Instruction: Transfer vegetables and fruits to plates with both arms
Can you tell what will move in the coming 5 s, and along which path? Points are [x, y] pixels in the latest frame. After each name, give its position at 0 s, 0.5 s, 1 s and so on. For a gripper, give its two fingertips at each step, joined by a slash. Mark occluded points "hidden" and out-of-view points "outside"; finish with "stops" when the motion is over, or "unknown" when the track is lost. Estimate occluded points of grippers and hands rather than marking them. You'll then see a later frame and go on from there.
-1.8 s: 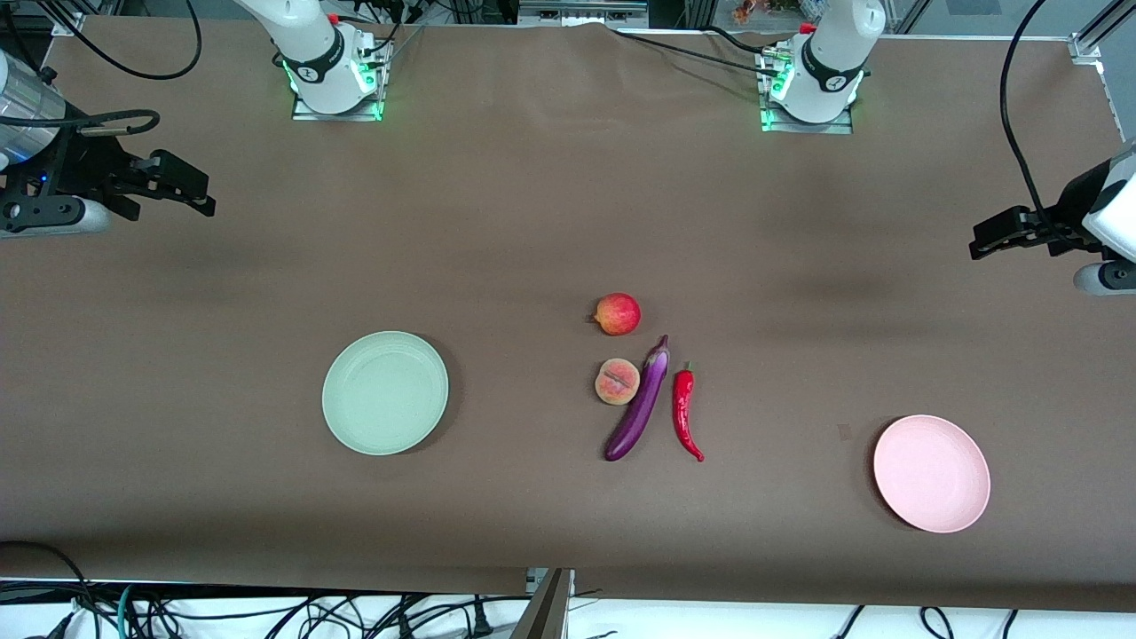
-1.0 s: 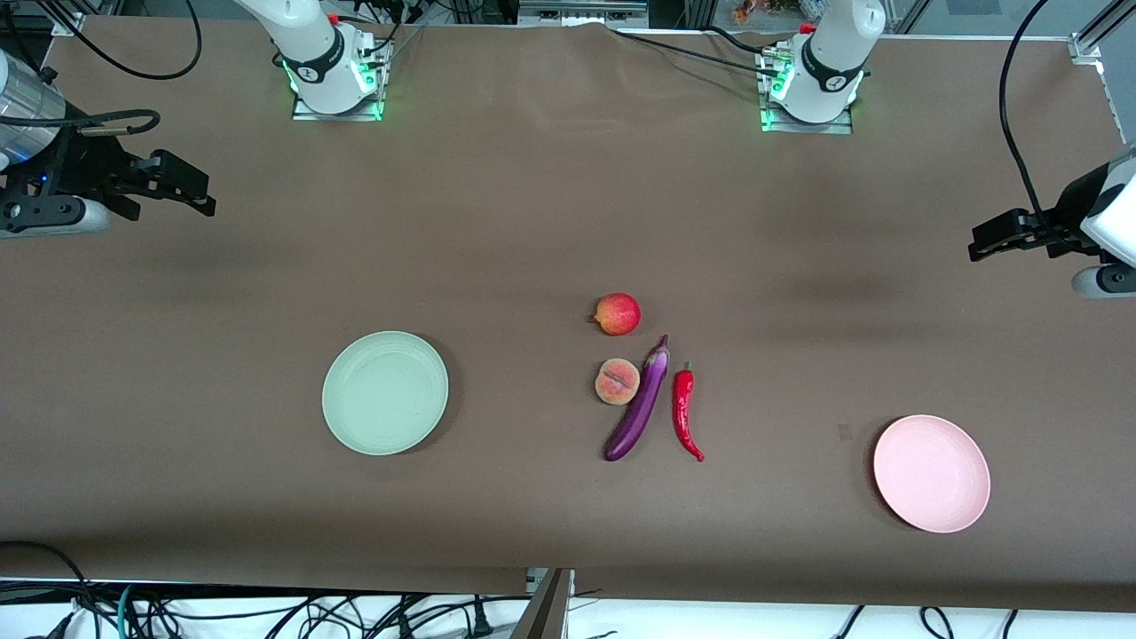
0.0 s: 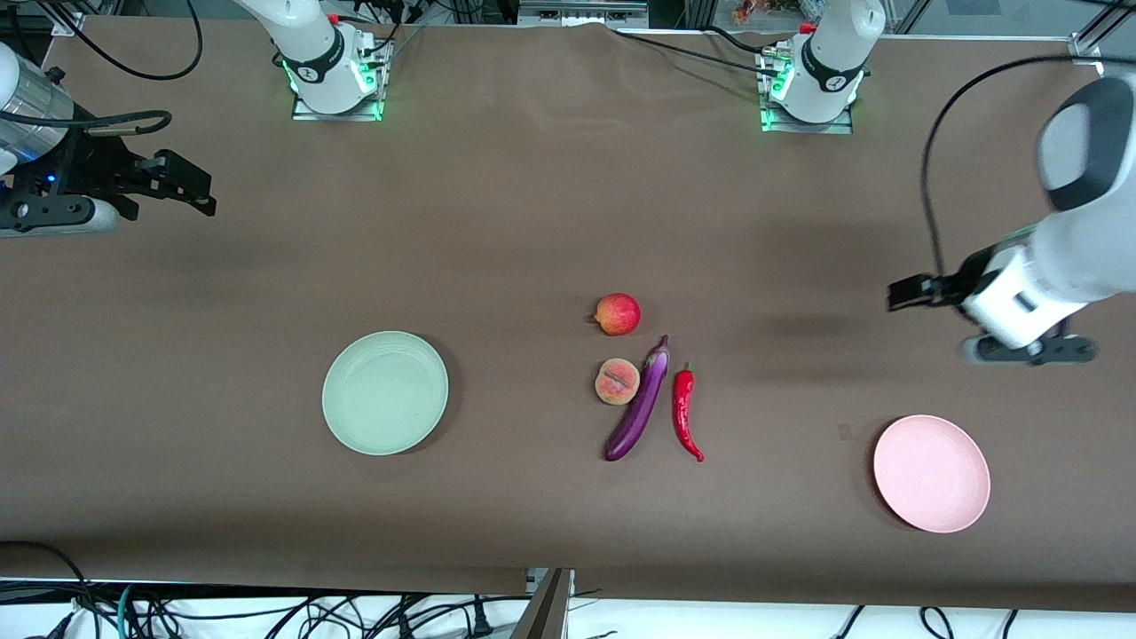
red chili pepper: [683, 414] [683, 414] [683, 414] [683, 414] [683, 414] [691, 417] [766, 437] [889, 458] [915, 459] stops
robot's left gripper: [889, 306]/[952, 306] [749, 379]/[805, 376] [685, 412]/[734, 408] [663, 410]/[710, 406] [664, 412]/[708, 409] [675, 414]/[692, 413] [736, 438]/[749, 438] [879, 453]/[893, 456] [899, 455]/[913, 458] [905, 455]/[926, 460] [887, 457]/[939, 469]
robot's right gripper: [139, 213]/[210, 209] [138, 213]/[209, 209] [138, 213]/[209, 209] [137, 213]/[208, 209] [137, 213]/[208, 209] [137, 215]/[208, 211] [129, 227]/[201, 224] [241, 277]/[303, 272] [446, 334]/[499, 343] [554, 354]/[595, 374] [595, 349]/[635, 367]

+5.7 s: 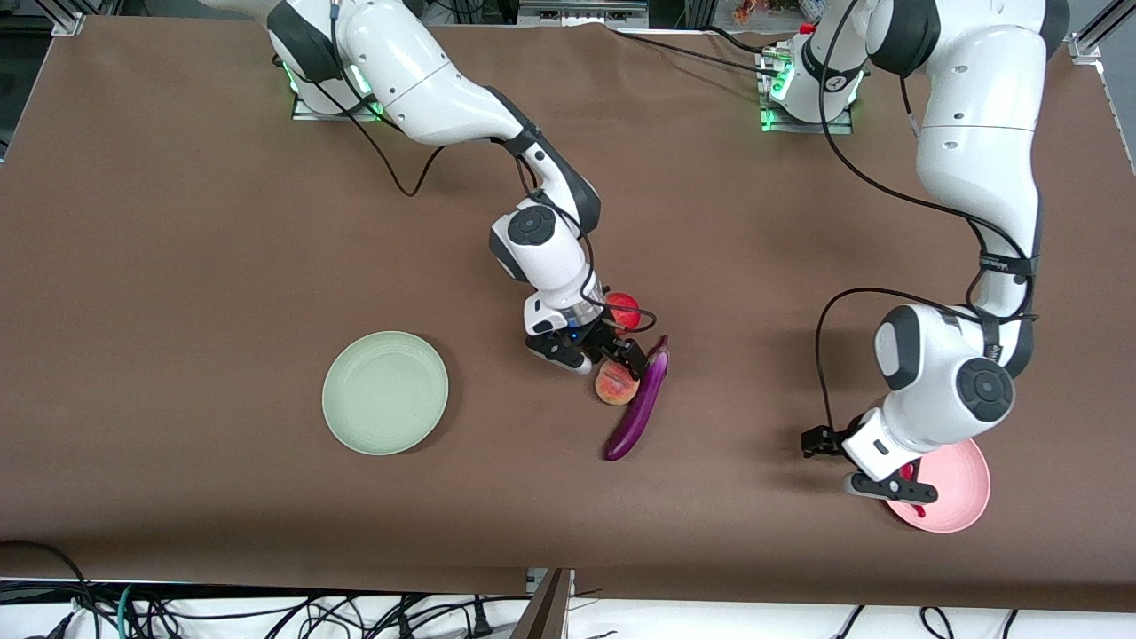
peach: [616, 382] [615, 383] [613, 384] [593, 386] [512, 389] [431, 392] [380, 385] hidden [373, 376] stops
purple eggplant: [639, 403] [639, 403] [639, 403] [638, 403] [636, 403] [634, 403] [634, 403] [642, 406] [740, 433] [892, 451] [951, 449]
robot's left gripper: [806, 453]/[856, 462] [774, 450]/[823, 455] [771, 449]/[820, 454] [768, 449]/[817, 453] [718, 436]/[767, 440] [631, 396]/[679, 407] [623, 392]/[669, 407] [616, 394]/[654, 408] [720, 433]/[741, 438] [900, 455]/[923, 460] [945, 455]/[967, 457]
robot's right gripper: [599, 362]/[636, 378] [601, 368]/[637, 383] [595, 375]/[630, 390] [594, 385]/[624, 397] [550, 390]/[586, 404] [406, 392]/[446, 397] [353, 382]/[401, 385] [448, 342]/[495, 356] [553, 295]/[598, 310] [595, 295]/[639, 305] [594, 310]/[635, 319]

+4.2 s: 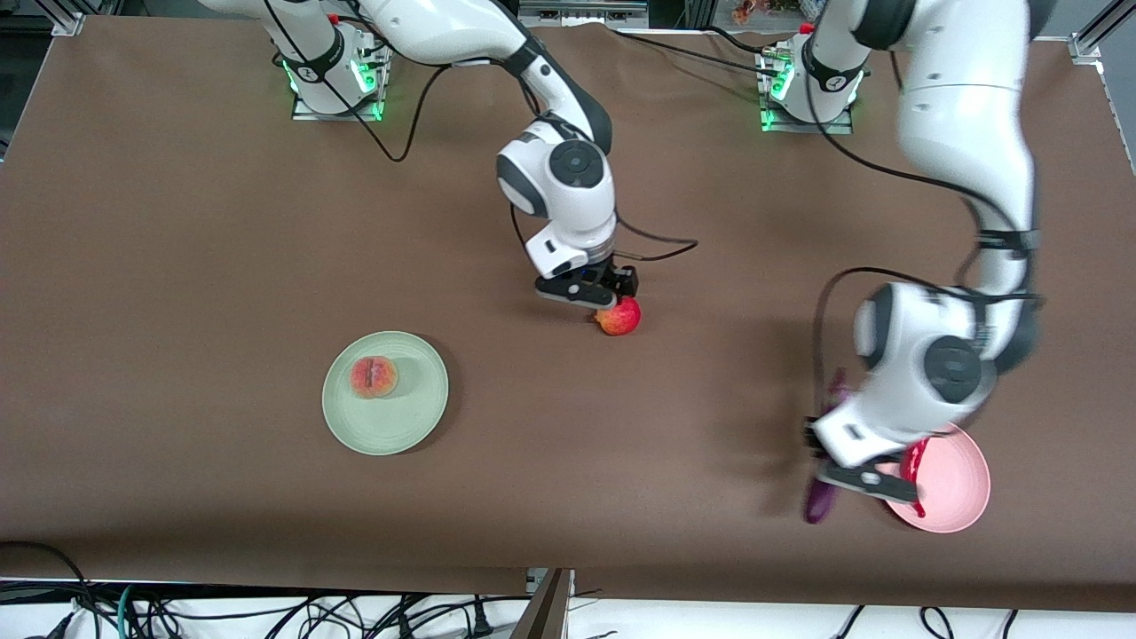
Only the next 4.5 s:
purple eggplant: [829, 451] [941, 451] [958, 447] [945, 451] stops
red pomegranate: [616, 314] [616, 314] [609, 324] [560, 353] [483, 371] [421, 385] stops
robot's left gripper: [814, 452]/[836, 458] [929, 454]/[952, 458] [948, 451]/[969, 452] [933, 453]/[963, 456] [924, 443]/[977, 449] [930, 402]/[987, 406] [969, 342]/[1041, 340] [975, 261]/[1049, 259] [968, 253]/[1036, 250] [965, 257]/[1034, 254]
robot's right gripper: [571, 291]/[617, 302] [597, 305]/[641, 314] [591, 317]/[632, 327] [542, 346]/[586, 354] [389, 380]/[435, 383] [382, 384]/[430, 389] [315, 358]/[366, 366] [210, 238]/[271, 238] [168, 205]/[235, 203] [149, 211]/[221, 208]

